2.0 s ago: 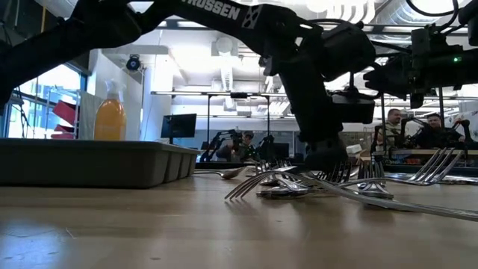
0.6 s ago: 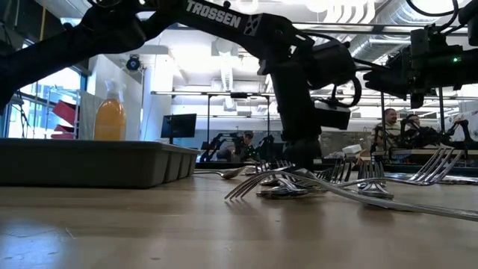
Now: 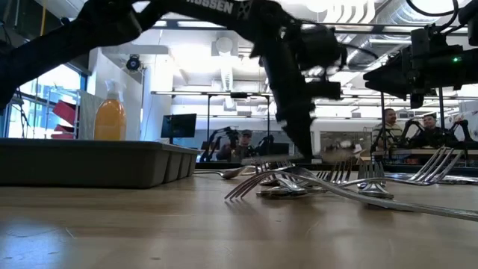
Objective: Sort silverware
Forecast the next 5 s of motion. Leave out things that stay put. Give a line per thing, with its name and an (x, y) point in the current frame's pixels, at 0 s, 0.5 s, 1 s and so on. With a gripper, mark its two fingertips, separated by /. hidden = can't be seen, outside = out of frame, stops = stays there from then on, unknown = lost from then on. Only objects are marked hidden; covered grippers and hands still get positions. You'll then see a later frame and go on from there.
large silver spoon: (305, 158) (245, 111) (169, 104) (139, 121) (116, 135) hidden hidden hidden hidden hidden hidden
robot's left gripper: (309, 153)/(309, 153) (242, 113)/(242, 113) (167, 107)/(167, 107) (131, 136)/(131, 136) (120, 146)/(120, 146) (129, 154)/(128, 151) (139, 137)/(136, 135) (219, 136)/(218, 135) (239, 161)/(238, 161) (238, 167)/(238, 167) (227, 167)/(226, 167)

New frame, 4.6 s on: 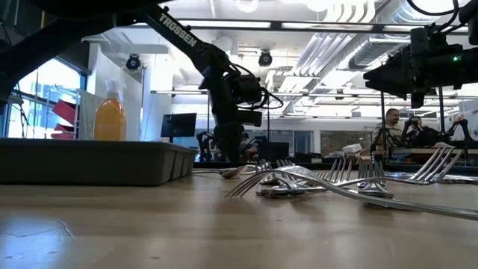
small silver fork: (219, 170) (219, 170) (219, 170) (216, 161) (210, 137) (204, 114) hidden hidden hidden hidden hidden
robot's left gripper: (239, 167)/(239, 167) (226, 167)/(225, 167) (227, 167)/(225, 167) (228, 171)/(228, 170) (228, 174)/(228, 174) (223, 120)/(223, 120) (157, 115)/(157, 115) (133, 151)/(133, 151) (136, 138)/(134, 138) (236, 102)/(236, 99) (279, 135)/(283, 135)

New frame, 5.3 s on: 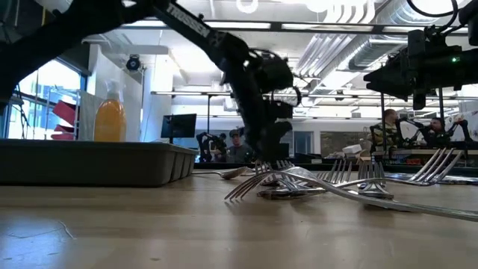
large silver spoon: (269, 172) (269, 170) (251, 127) (231, 110) (226, 108) (226, 108) (226, 107) (224, 97) (223, 93) stops
robot's left gripper: (270, 162)/(277, 164) (270, 171)/(270, 172) (252, 131)/(252, 131) (216, 110)/(216, 110) (215, 111)/(215, 111) (216, 111)/(216, 111) (215, 113)/(215, 111) (200, 106)/(196, 104) (214, 106)/(210, 108) (215, 108)/(215, 108) (217, 109)/(217, 109)
robot's right gripper: (364, 80)/(366, 87) (364, 80)/(366, 87) (362, 72)/(359, 77) (308, 66)/(306, 66) (274, 111)/(270, 108) (253, 112)/(252, 110) (249, 107)/(249, 107) (242, 93)/(242, 93) (240, 83)/(240, 83) stops

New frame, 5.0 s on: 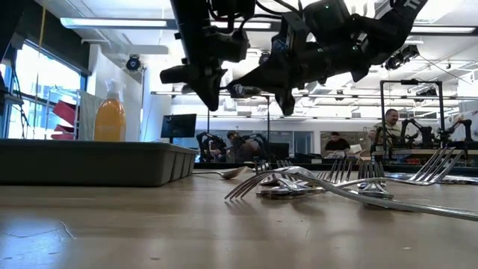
large silver spoon: (223, 90) (225, 96) (226, 101) (217, 106) (191, 111) (166, 115) (125, 134) (114, 145) (136, 139) hidden hidden
robot's left gripper: (217, 109)/(217, 109) (234, 104)/(229, 109) (228, 104)/(223, 110) (228, 110)/(228, 110) (221, 110)/(221, 110) (186, 113)/(186, 113) (119, 144)/(119, 144) (112, 163)/(112, 163) (134, 149)/(134, 149) (115, 161)/(115, 161) (120, 164)/(118, 163)
robot's right gripper: (240, 84)/(240, 84) (242, 91)/(242, 91) (245, 97)/(245, 97) (245, 96)/(245, 96) (245, 93)/(247, 104) (253, 109)/(258, 129) (252, 111)/(258, 129) (254, 114)/(259, 131) (256, 121)/(263, 136) stops

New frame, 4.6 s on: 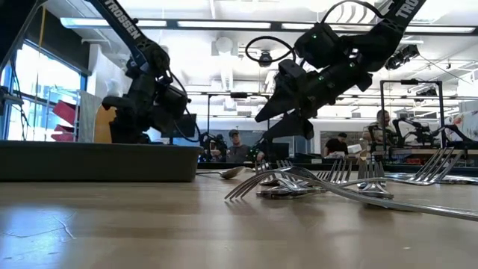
small silver spoon: (220, 173) (220, 173) (220, 173) (220, 173) (220, 173) (220, 173) (220, 173) (220, 173) (220, 173) (221, 171) (229, 148)
robot's left gripper: (117, 162)/(117, 162) (120, 160)/(117, 159) (203, 128)/(201, 126) (187, 152)/(185, 151) (170, 147)/(170, 147) (214, 136)/(213, 136) (185, 155)/(184, 155) (194, 108)/(193, 108) (182, 79)/(182, 78) (168, 78)/(168, 78) (150, 78)/(149, 78)
robot's right gripper: (256, 121)/(263, 137) (256, 121)/(263, 137) (256, 122)/(263, 137) (257, 122)/(263, 137) (257, 122)/(263, 137) (254, 121)/(260, 133) (251, 116)/(257, 129) (240, 131)/(240, 134) (234, 175)/(230, 164) (234, 177)/(234, 172) (244, 157)/(244, 157)

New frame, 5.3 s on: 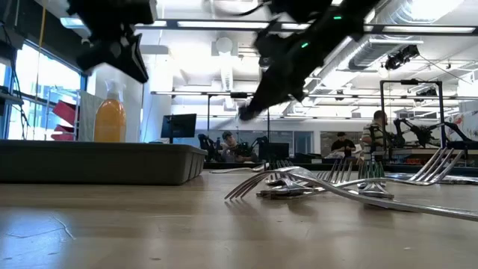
small silver spoon: (238, 117) (242, 91) (238, 79) (232, 81) (209, 95) (172, 115) (150, 133) (140, 145) hidden hidden hidden
robot's left gripper: (149, 80)/(148, 81) (204, 52)/(203, 56) (233, 65)/(233, 75) (229, 84)/(229, 85) (227, 87)/(227, 87) (184, 104)/(184, 104) (142, 141)/(142, 141) (138, 154)/(138, 154) (133, 162)/(131, 163) (173, 120)/(171, 121) (231, 123)/(235, 125)
robot's right gripper: (250, 111)/(250, 111) (265, 88)/(265, 88) (254, 64)/(254, 64) (255, 69)/(255, 69) (256, 65)/(256, 73) (263, 46)/(262, 76) (264, 63)/(265, 89) (264, 64)/(265, 90) (265, 63)/(266, 90) (265, 64)/(266, 89) (273, 56)/(275, 80)

